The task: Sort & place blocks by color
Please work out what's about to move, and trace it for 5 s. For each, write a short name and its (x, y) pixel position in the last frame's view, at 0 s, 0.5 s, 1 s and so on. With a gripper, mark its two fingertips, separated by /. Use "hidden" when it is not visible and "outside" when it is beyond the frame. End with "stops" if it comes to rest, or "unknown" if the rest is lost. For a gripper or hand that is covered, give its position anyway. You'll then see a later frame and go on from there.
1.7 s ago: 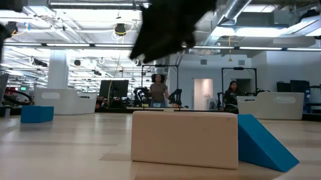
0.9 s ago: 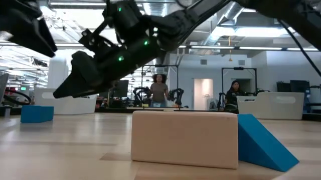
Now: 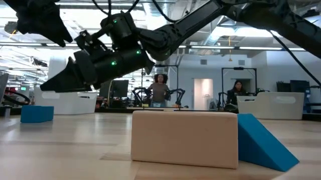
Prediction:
robot's left gripper: (66, 45)/(72, 42) (70, 43)/(77, 39) (73, 45)/(80, 44) (76, 47)/(83, 47) (76, 48)/(83, 48) (77, 49)/(83, 48) (80, 47)/(87, 45) stops
robot's right gripper: (42, 85)/(56, 89) (36, 104)/(51, 105) (43, 109)/(58, 108) (46, 109)/(60, 107) (46, 108)/(60, 107) (41, 107)/(56, 106) (37, 107)/(53, 106) (37, 107)/(55, 109) (35, 100)/(52, 99) (32, 103)/(44, 100) (33, 101)/(40, 100)

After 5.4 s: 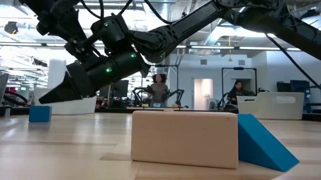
blue rectangular block: (40, 114) (40, 114) (50, 114) (65, 114) (65, 114) (65, 112) (75, 112) (81, 113) (81, 114) (81, 114) (89, 111)
robot's left gripper: (81, 47)/(88, 44) (83, 45)/(90, 43) (84, 45)/(90, 42) (84, 45)/(90, 43) (81, 46)/(86, 46) (75, 47)/(79, 48) (74, 46)/(79, 46) (75, 39)/(80, 38) (77, 41)/(81, 41) (75, 46)/(78, 47) (73, 61)/(75, 62)
robot's right gripper: (40, 99)/(41, 99) (39, 98)/(40, 98) (56, 107)/(56, 107) (65, 102)/(66, 102) (76, 99)/(76, 99) (58, 105)/(58, 105) (76, 94)/(77, 95) (87, 87)/(88, 90) (91, 109)/(93, 109) (87, 119)/(89, 119) (101, 113)/(100, 116)

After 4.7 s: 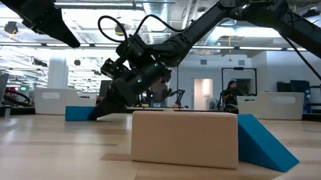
blue rectangular block: (81, 114) (95, 109) (116, 84) (120, 77) (118, 71) (118, 71) (111, 69) (98, 60) (43, 41) hidden hidden
robot's left gripper: (76, 46)/(79, 47) (75, 67)/(77, 65) (83, 77)/(87, 74) (114, 71)/(114, 68) (119, 76)/(118, 76) (120, 78)/(119, 78) (117, 78)/(117, 78) (97, 73)/(95, 72) (50, 60)/(43, 57) outside outside
robot's right gripper: (90, 118)/(91, 118) (103, 111)/(103, 113) (120, 88)/(120, 90) (129, 85)/(131, 85) (126, 79)/(129, 79) (124, 76)/(127, 77) (125, 79)/(131, 81) (128, 85)/(136, 87) (128, 86)/(136, 90) (137, 95)/(146, 99) (144, 96)/(153, 99)

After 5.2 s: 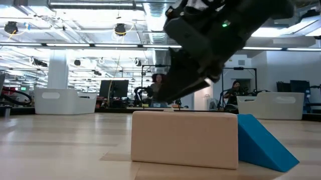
blue triangular block: (261, 145) (261, 145) (261, 145) (252, 143) (234, 139) (222, 137) (217, 136) (211, 133) (206, 127) (172, 74) (152, 41)
rectangular wooden block: (185, 139) (185, 139) (185, 139) (180, 138) (173, 137) (169, 137) (168, 136) stops
robot's left gripper: outside outside (32, 28)/(4, 16) (96, 27)/(79, 22) (117, 55)/(102, 53) (108, 70)/(95, 65) (106, 75)/(94, 69) (109, 77)/(98, 74) (112, 72)/(102, 67) (121, 67)/(120, 62) (127, 48)/(130, 44)
robot's right gripper: (157, 101)/(166, 102) (168, 104)/(177, 105) (195, 77)/(195, 84) (278, 80)/(243, 93) (263, 151)/(227, 137) (238, 146)/(211, 133) (231, 140)/(200, 133) (200, 130)/(189, 128) (195, 120)/(193, 120) (150, 55)/(151, 56) (144, 34)/(145, 36)

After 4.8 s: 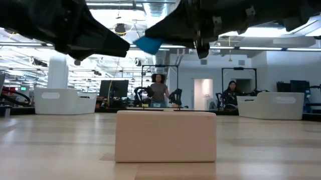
blue triangular block: (152, 42) (151, 40) (151, 38) (150, 38) (139, 34) (122, 27) hidden hidden hidden hidden hidden
robot's left gripper: (126, 54)/(128, 49) (133, 37)/(139, 36) (140, 42)/(147, 42) (141, 44)/(148, 45) (141, 42)/(145, 43) (92, 11)/(89, 9) outside outside outside outside (19, 50)/outside
robot's right gripper: (147, 37)/(147, 38) (143, 33)/(144, 35) (144, 34)/(145, 37) (144, 34)/(145, 36) (143, 34)/(147, 40) (153, 25)/(161, 37) (155, 32)/(163, 43) (154, 36)/(162, 47) (155, 40)/(163, 51) (167, 66)/(176, 73) (199, 108)/(204, 103)

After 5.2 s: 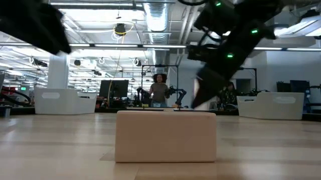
small wooden block: (169, 114) (169, 114) (169, 114) (169, 114) hidden hidden (161, 98) (162, 89) (162, 81) (168, 73) (195, 73)
robot's left gripper: (71, 53)/(60, 54) (139, 68)/(140, 70) (142, 63)/(145, 64) (137, 73)/(140, 74) (135, 77)/(139, 78) (133, 79)/(136, 80) (134, 72)/(137, 69) (152, 74)/(155, 67) (154, 77)/(156, 70) (159, 67)/(158, 58) (160, 64)/(160, 60)
robot's right gripper: (192, 109)/(197, 105) (170, 95)/(178, 96) (159, 105)/(168, 106) (162, 108)/(172, 110) (164, 117)/(174, 117) (166, 117)/(170, 117) (159, 101)/(162, 101) (157, 90)/(160, 86) (162, 87)/(166, 82) (166, 81)/(170, 76) (187, 80)/(192, 74)

